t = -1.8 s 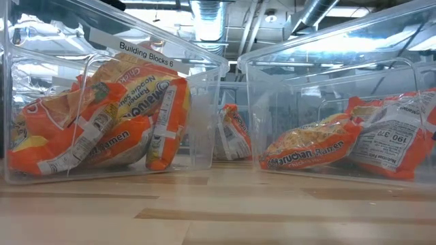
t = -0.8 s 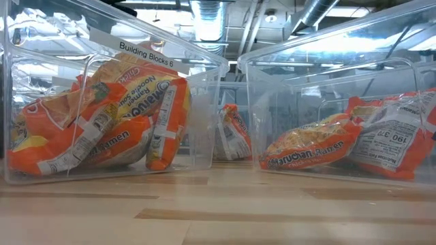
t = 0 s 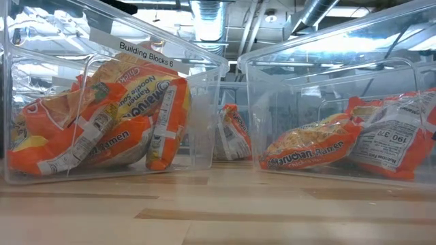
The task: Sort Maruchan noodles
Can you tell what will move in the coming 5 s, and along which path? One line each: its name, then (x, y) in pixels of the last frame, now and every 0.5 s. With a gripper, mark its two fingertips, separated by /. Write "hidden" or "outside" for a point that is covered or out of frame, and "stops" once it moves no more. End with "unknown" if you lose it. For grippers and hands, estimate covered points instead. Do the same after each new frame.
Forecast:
orange Maruchan ramen packet: hidden hidden hidden hidden hidden hidden (366, 69) (360, 101) (354, 105) stops
robot's right gripper: outside outside outside outside outside outside (375, 36)/(374, 41) outside/(425, 2) outside outside outside

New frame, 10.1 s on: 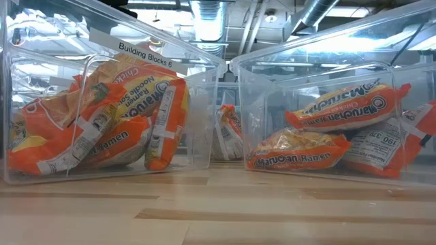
robot's left gripper: (136, 14)/(128, 1) (137, 15)/(129, 3) (139, 9)/outside (138, 16)/(132, 5) (133, 14)/outside outside outside outside outside outside outside
robot's right gripper: outside outside (237, 19)/(237, 19) (218, 88)/(220, 89) (238, 59)/(245, 63) (248, 46)/(254, 50) (253, 54)/(259, 57) (255, 61)/(262, 63) (256, 62)/(263, 64) (256, 62)/(263, 64) (258, 59)/(263, 61)

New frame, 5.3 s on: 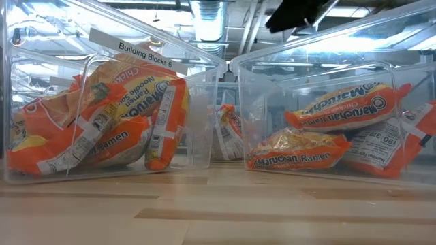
orange Maruchan ramen packet: hidden (245, 7) (285, 10) (318, 66) (313, 84) (311, 89) stops
robot's left gripper: outside outside outside (310, 45)/(310, 45) (292, 66)/(292, 60) (241, 14)/outside outside outside (125, 18)/(124, 17) (108, 47)/(108, 47) (109, 51)/(109, 51)
robot's right gripper: (266, 30)/(270, 34) (283, 3)/(284, 11) (284, 3)/(286, 10) (284, 4)/(286, 11) (284, 5)/(287, 12) (285, 10)/(288, 17) (288, 29)/(291, 34) outside/(307, 13) (312, 14)/(313, 16) (328, 15)/(328, 15) (345, 44)/(345, 44)

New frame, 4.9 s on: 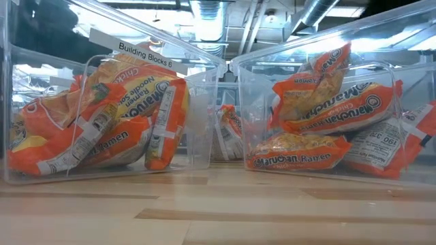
robot's left gripper: (109, 48)/(109, 48) (106, 68)/(106, 68) (105, 72)/(105, 72) (104, 72)/(104, 72) (103, 57)/(103, 57) stops
robot's right gripper: (343, 35)/(343, 36) (339, 33)/(339, 33) (344, 68)/(343, 68) (348, 68)/(346, 69) (348, 65)/(347, 67) (349, 60)/(347, 61) stops

